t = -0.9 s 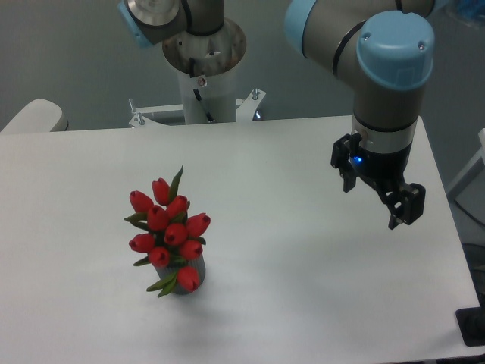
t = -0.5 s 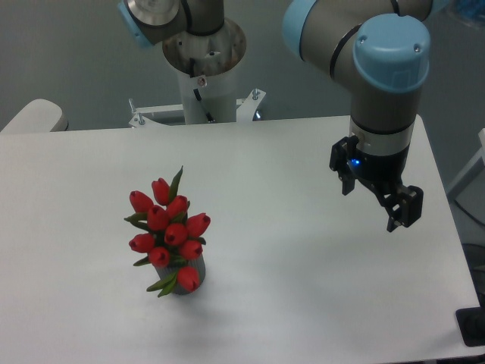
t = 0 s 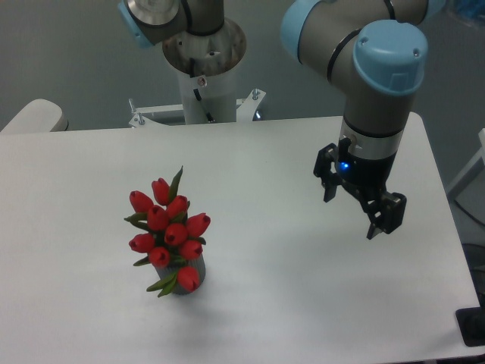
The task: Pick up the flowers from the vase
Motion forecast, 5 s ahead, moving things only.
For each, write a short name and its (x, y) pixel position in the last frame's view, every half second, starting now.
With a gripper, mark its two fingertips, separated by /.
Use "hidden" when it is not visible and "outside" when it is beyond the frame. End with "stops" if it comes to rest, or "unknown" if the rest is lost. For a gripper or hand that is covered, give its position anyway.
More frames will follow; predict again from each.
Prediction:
bouquet of red tulips: (169, 234) (169, 234) (169, 234) (169, 234) (169, 234) (169, 234) (169, 234) (169, 234) (169, 234) (170, 234) (172, 221)
gripper: (372, 234)/(332, 200) (335, 235)/(295, 203) (297, 237)/(259, 206) (266, 237)/(230, 204) (236, 241)/(203, 207) (214, 244)/(183, 209) (198, 253)/(169, 216) (188, 260)/(159, 222) (180, 257)/(162, 232) (179, 253)/(167, 237) (186, 251)/(173, 236)

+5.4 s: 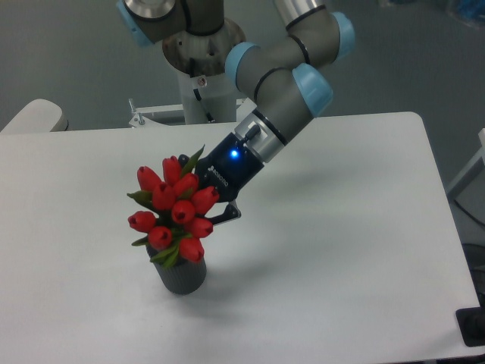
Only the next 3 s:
bouquet of red tulips: (174, 210) (180, 188) (197, 164) (274, 182) (356, 211) (375, 222) (377, 224)
gripper: (178, 233)/(164, 217) (183, 217)/(165, 201) (192, 200)/(173, 183) (247, 207)/(226, 191) (343, 244)/(320, 230) (364, 257)/(340, 244) (367, 256)/(343, 245)

